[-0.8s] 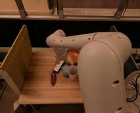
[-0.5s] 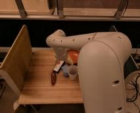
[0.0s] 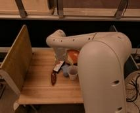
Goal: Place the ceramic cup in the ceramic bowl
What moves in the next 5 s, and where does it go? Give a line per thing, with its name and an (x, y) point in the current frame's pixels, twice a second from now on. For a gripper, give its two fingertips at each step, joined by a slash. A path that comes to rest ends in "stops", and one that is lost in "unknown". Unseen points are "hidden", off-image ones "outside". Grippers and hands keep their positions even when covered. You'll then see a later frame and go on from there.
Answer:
translucent white cup: (73, 72) (73, 72) (73, 72) (73, 72) (73, 72) (73, 72) (73, 72) (70, 71) (69, 59) (73, 50) (75, 47)
black and white eraser: (59, 67) (59, 67) (59, 67) (59, 67) (59, 67) (59, 67) (59, 67) (56, 65) stops
blue sponge: (66, 70) (66, 70) (66, 70) (66, 70) (66, 70) (66, 70) (66, 71) (62, 69) stops
robot's right gripper: (57, 65)/(72, 65) (57, 65)/(72, 65) (57, 65)/(72, 65) (57, 65)/(72, 65) (55, 67)/(70, 67) (59, 70)/(74, 71) (62, 71)/(72, 72) (65, 68)/(67, 68) (62, 58)/(63, 58) (69, 47)/(70, 47) (70, 46)/(71, 46)

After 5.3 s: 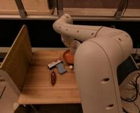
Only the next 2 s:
robot's right gripper: (70, 47)/(70, 47) (70, 50)/(71, 50) (71, 50)/(72, 50) (70, 52)/(77, 52) (68, 52)/(81, 51)

